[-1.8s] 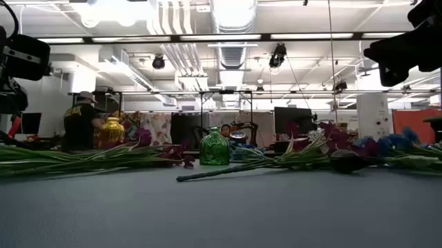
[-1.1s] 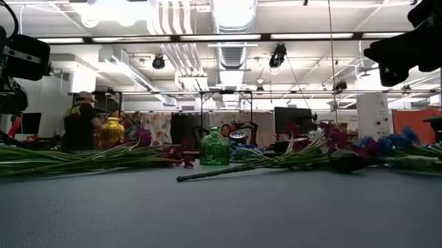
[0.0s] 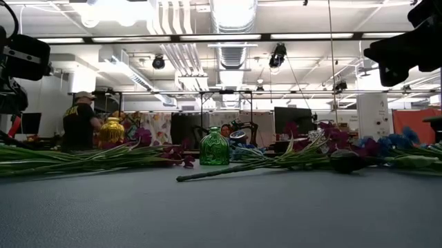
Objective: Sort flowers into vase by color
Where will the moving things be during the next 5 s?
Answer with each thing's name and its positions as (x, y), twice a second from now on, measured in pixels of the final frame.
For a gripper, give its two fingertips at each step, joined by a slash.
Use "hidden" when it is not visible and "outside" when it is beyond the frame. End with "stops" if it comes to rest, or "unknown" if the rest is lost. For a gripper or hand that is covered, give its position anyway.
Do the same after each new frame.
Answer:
robot's left gripper: outside outside outside outside outside outside outside (97, 113)/(97, 113) (110, 141)/(117, 140) (105, 151)/(116, 156) (104, 155)/(114, 160)
robot's right gripper: (372, 56)/(368, 60) (372, 56)/(368, 59) (372, 56)/(368, 59) (372, 56)/(368, 59) (366, 43)/(362, 48) (362, 10)/(359, 16) (357, 8)/(355, 13) (352, 14)/(350, 19) stops

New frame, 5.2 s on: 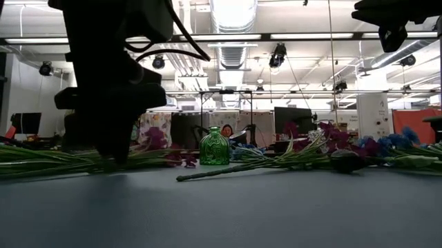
purple flower sprig: (113, 158) (115, 159) (121, 154) (123, 129) (124, 74) (128, 31) (153, 14) (189, 8) (206, 10) (222, 40) (222, 53)
leafy blue flower bunch: (59, 161) (59, 161) (59, 160) (59, 158) (58, 154) (47, 154) (38, 157) (35, 161) stops
robot's left gripper: (112, 160)/(122, 164) (112, 170)/(121, 175) (123, 168)/(124, 168) (114, 131)/(114, 132) (124, 79)/(125, 79) (128, 33)/(129, 33) (129, 50)/(129, 50) outside outside (227, 38)/(227, 37) (225, 51)/(225, 51)

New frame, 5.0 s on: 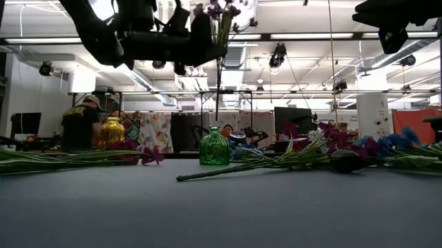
purple flower sprig: (222, 53) (221, 58) (220, 61) (218, 64) (218, 68) (218, 73) (227, 90) (232, 93) stops
robot's left gripper: (225, 51)/(225, 51) (225, 57)/(225, 57) (223, 61)/(223, 61) (222, 63)/(223, 63) (220, 69)/(221, 68) (219, 73)/(222, 71) (218, 87)/(223, 82) (214, 86)/(219, 80) (182, 86)/(186, 75) (161, 97)/(163, 84) (179, 96)/(181, 86)
robot's right gripper: (353, 17)/(351, 22) (353, 18)/(351, 23) (353, 19)/(351, 24) (353, 19)/(351, 24) (353, 19)/(351, 24) (353, 19)/(351, 24) (353, 19)/(351, 24) (353, 19)/(351, 24) (355, 18)/(353, 24) (349, 18)/(347, 25) (408, 86)/(410, 91)

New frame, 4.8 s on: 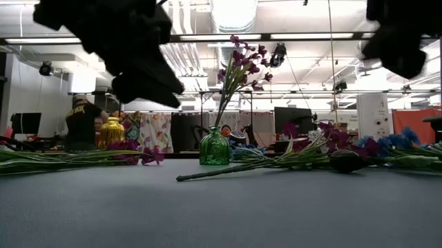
blue flower bunch: (407, 148) (407, 148) (407, 148) (407, 148) (407, 149) (405, 144) (384, 100) (355, 48) (337, 22) (323, 11) (303, 24)
robot's left gripper: (181, 103)/(184, 92) (157, 92)/(156, 85) (151, 90)/(149, 85) (152, 90)/(150, 84) (157, 86)/(156, 79) (159, 85)/(158, 78) (156, 86)/(156, 80) (153, 87)/(151, 82) (161, 82)/(162, 77) (175, 61)/(176, 55) (179, 54)/(181, 49)
robot's right gripper: (365, 52)/(365, 58) outside outside outside outside outside (404, 105)/(404, 105) (354, 55)/(355, 56) (340, 20)/(341, 21) outside (288, 16)/(288, 17)

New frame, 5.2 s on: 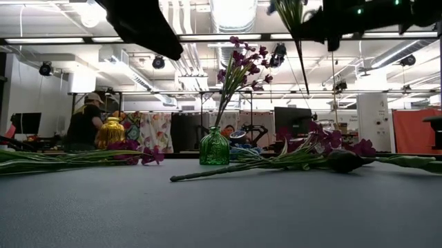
blue flower bunch: (295, 29) (311, 44) (322, 55) (322, 57) (320, 65) (318, 81) (313, 95) stops
robot's left gripper: (179, 58)/(181, 54) (169, 68)/(171, 64) (169, 68)/(171, 64) (168, 68)/(170, 65) (166, 69)/(169, 67) (166, 70)/(169, 67) (162, 73)/(165, 69) (95, 105)/(98, 103) (76, 113)/(81, 116) (74, 135)/(82, 140) (66, 160)/(77, 166)
robot's right gripper: (292, 30)/(292, 30) (315, 44)/(315, 44) (319, 60)/(319, 60) (319, 59)/(320, 59) (318, 62)/(321, 64) (317, 72)/(323, 75) (319, 78)/(329, 84) (330, 86)/(342, 92) (334, 89)/(344, 98) (332, 81)/(341, 92) (332, 79)/(340, 90)

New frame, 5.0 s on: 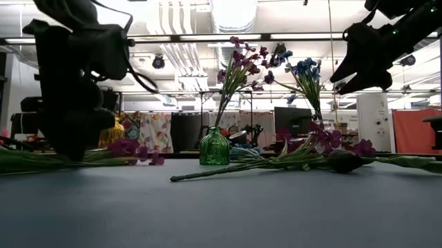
purple flower sprig: (87, 158) (86, 157) (87, 140) (123, 63) (176, 10) (207, 20) (239, 30) (238, 31) (237, 30) (234, 27) (230, 21)
robot's left gripper: (66, 160)/(77, 166) (70, 164)/(76, 167) (82, 140)/(82, 140) (148, 49)/(148, 48) outside outside outside outside outside (236, 10)/outside (183, 45)/(187, 36)
robot's right gripper: (332, 79)/(340, 90) (332, 79)/(340, 90) (332, 80)/(340, 90) (332, 79)/(340, 90) (328, 44)/(324, 60) outside/(289, 2) outside outside outside outside outside

